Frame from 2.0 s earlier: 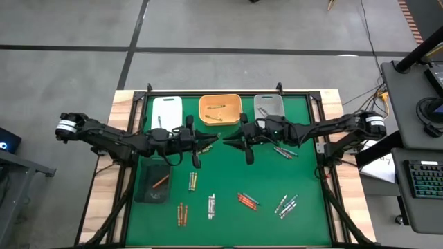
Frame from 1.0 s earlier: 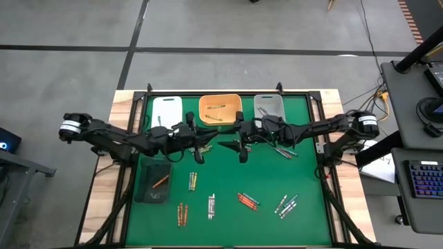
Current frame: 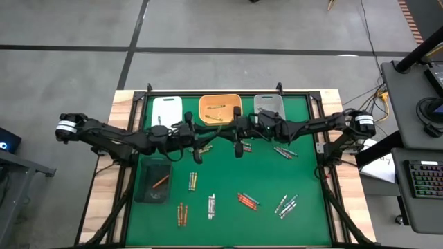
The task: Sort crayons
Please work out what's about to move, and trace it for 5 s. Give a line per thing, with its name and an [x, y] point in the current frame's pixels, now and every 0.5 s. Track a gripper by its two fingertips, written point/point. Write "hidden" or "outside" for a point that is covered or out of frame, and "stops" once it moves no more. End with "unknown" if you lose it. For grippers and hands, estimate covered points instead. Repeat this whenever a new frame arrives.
green crayon: [218, 130] [217, 113] [216, 109] stops
robot's left gripper: [216, 129]/[218, 133] [194, 110]/[198, 117] [193, 112]/[197, 118] [194, 115]/[198, 121] [201, 126]/[205, 132] [206, 137]/[210, 142] [197, 146]/[199, 150] stops
robot's right gripper: [215, 131]/[215, 130] [216, 113]/[216, 113] [221, 109]/[221, 108] [222, 107]/[222, 104] [237, 116]/[238, 113] [247, 137]/[248, 134] [248, 143]/[249, 140] stops

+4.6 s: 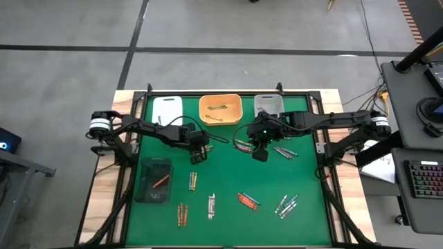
robot's left gripper: [198, 144]/[199, 147] [198, 145]/[199, 147] [198, 145]/[199, 148] [198, 145]/[199, 147] [199, 145]/[199, 145] [193, 134]/[193, 134] [173, 110]/[173, 110] [168, 111]/[168, 111] [166, 113]/[167, 114] [167, 111]/[169, 113] [186, 112]/[188, 114]
robot's right gripper: [249, 142]/[249, 139] [249, 142]/[249, 139] [249, 142]/[249, 139] [249, 142]/[249, 139] [249, 142]/[249, 139] [249, 142]/[249, 139] [249, 142]/[249, 139] [249, 142]/[249, 139] [249, 142]/[249, 139] [249, 142]/[250, 139] [255, 155]/[256, 153]

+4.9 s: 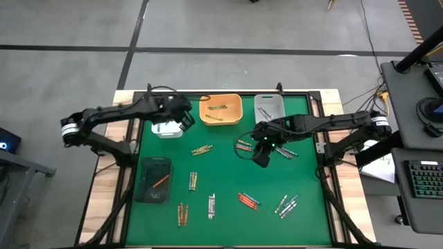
robot's left gripper: [180, 110]/[182, 112] [207, 129]/[208, 132] [209, 137]/[210, 140] stops
robot's right gripper: [254, 152]/[256, 149] [256, 177]/[258, 174] [271, 199]/[272, 196] [282, 200]/[281, 197] [281, 204]/[281, 201] [281, 209]/[280, 206] [279, 208]/[278, 205] [272, 205]/[271, 202] [267, 188]/[267, 188] [260, 119]/[260, 119] [264, 100]/[264, 100]

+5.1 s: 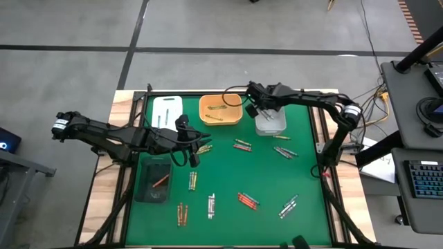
robot's left gripper: [210, 135]/[211, 138] [209, 137]/[210, 140] [212, 154]/[213, 156] [207, 179]/[209, 182] [199, 204]/[200, 205] [192, 207]/[195, 209] [188, 208]/[191, 210] [187, 209]/[189, 211] [187, 209]/[189, 210] stops
robot's right gripper: [262, 101]/[262, 100] [257, 101]/[259, 100] [239, 120]/[240, 118] [236, 132]/[236, 130] [235, 138]/[235, 136] [235, 139]/[236, 136] [235, 143]/[235, 141] [244, 151]/[244, 149] [244, 154]/[244, 151] stops

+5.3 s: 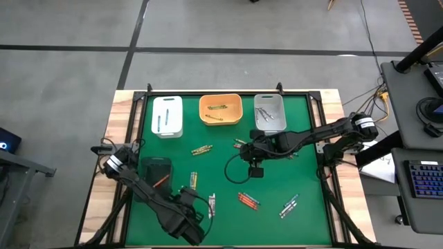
robot's left gripper: [182, 199]/[182, 199] [169, 181]/[169, 181] [157, 170]/[158, 170] [153, 170]/[156, 172] [176, 160]/[178, 164] [182, 153]/[184, 157] [191, 150]/[192, 154] [191, 149]/[192, 153] [191, 147]/[192, 151] [191, 147]/[192, 151] [187, 142]/[188, 146]
robot's right gripper: [246, 157]/[246, 154] [245, 161]/[245, 158] [243, 161]/[243, 158] [243, 161]/[244, 158] [249, 161]/[249, 158] [265, 161]/[266, 159] [276, 153]/[277, 151] [290, 145]/[291, 143] [288, 138]/[289, 136] stops

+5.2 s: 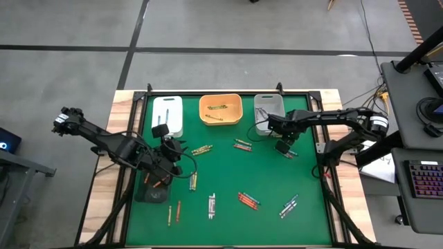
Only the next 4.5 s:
yellow-green crayon: [282, 137] [282, 137] [282, 137] [282, 137] [281, 137] [277, 137] [274, 138] [265, 135] [249, 126] [234, 117]
robot's right gripper: [288, 140]/[289, 138] [287, 141]/[288, 139] [284, 141]/[287, 137] [284, 140]/[287, 137] [285, 141]/[288, 138] [286, 140]/[287, 140] [287, 141]/[287, 141] [245, 123]/[245, 123] [220, 103]/[220, 103] [218, 106]/[220, 103]

